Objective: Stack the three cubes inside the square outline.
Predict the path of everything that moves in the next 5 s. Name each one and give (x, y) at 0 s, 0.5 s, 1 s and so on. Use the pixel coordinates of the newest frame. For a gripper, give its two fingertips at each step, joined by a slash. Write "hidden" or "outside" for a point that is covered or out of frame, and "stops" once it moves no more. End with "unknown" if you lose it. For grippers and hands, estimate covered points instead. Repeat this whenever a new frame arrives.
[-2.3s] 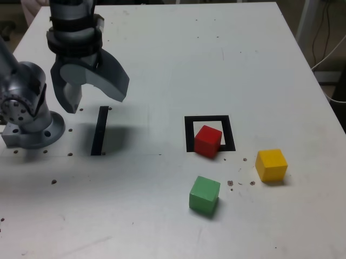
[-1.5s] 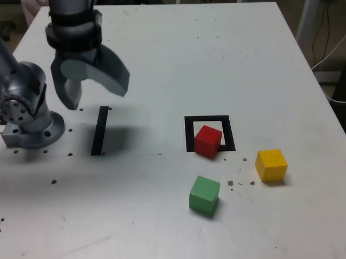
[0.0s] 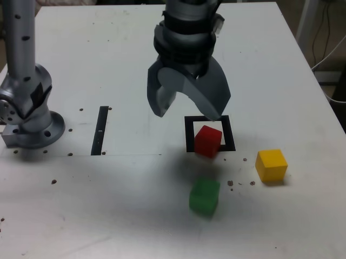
red cube: (208, 141) (208, 141) (208, 141) (208, 141) (207, 141) (206, 141) (202, 137) (201, 129) (205, 123) (206, 125) (208, 126)
gripper: (216, 130)/(168, 109) (220, 141)/(174, 117) (219, 150)/(177, 125) (223, 155)/(184, 131) (222, 160)/(189, 140) (217, 145)/(198, 135) (205, 143)/(195, 138) (199, 125)/(191, 122) (207, 120)/(198, 117) (207, 124)/(198, 123) (220, 128)/(200, 124)

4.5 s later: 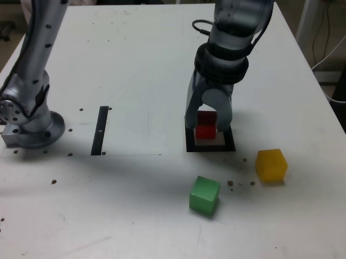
yellow cube: (271, 165) (271, 165) (271, 165) (271, 165) (271, 165) (271, 165) (271, 165) (271, 165) (271, 165) (264, 155) (257, 145)
gripper: (207, 124)/(198, 123) (220, 128)/(200, 124) (242, 128)/(197, 118) (235, 116)/(187, 109) (260, 120)/(209, 116) (289, 149)/(235, 143) (290, 162)/(240, 155) (298, 170)/(249, 163) (287, 173)/(252, 168) (272, 168)/(249, 165) (267, 164)/(251, 162)

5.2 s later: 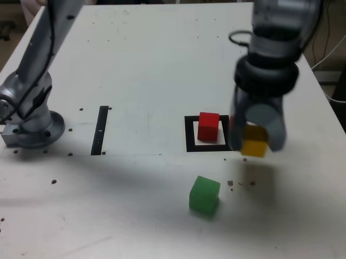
yellow cube: (254, 141) (215, 102) (202, 101) (208, 107) (209, 109) (209, 110) (209, 111) (209, 111) hidden hidden hidden
gripper: (264, 149)/(248, 147) (224, 107)/(208, 105) (208, 106)/(194, 103) (215, 114)/(201, 111) (221, 117)/(202, 113) (246, 119)/(197, 110) (240, 110)/(191, 104) (230, 115)/(175, 108) (226, 151)/(170, 135) (232, 195)/(180, 175) (225, 204)/(187, 189)

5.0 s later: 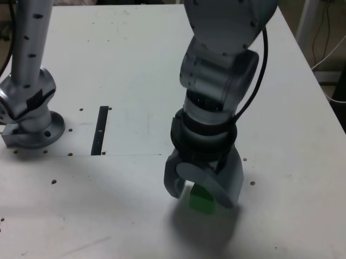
green cube: (204, 195) (201, 195) (196, 184) (198, 147) (205, 93) (207, 77) (207, 84) (207, 88) (208, 92) stops
gripper: (225, 204)/(187, 189) (209, 200)/(188, 191) (202, 191)/(192, 187) (197, 133)/(186, 131) (214, 77)/(203, 76) (208, 79)/(198, 77) (212, 87)/(202, 86) (213, 93)/(201, 91) (214, 96)/(201, 93) (224, 104)/(202, 100) (244, 99)/(194, 91)

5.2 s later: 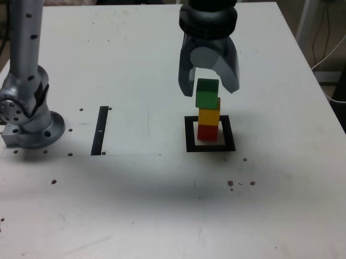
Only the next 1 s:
gripper: (244, 94)/(193, 88) (223, 79)/(169, 73) (167, 90)/(114, 82)

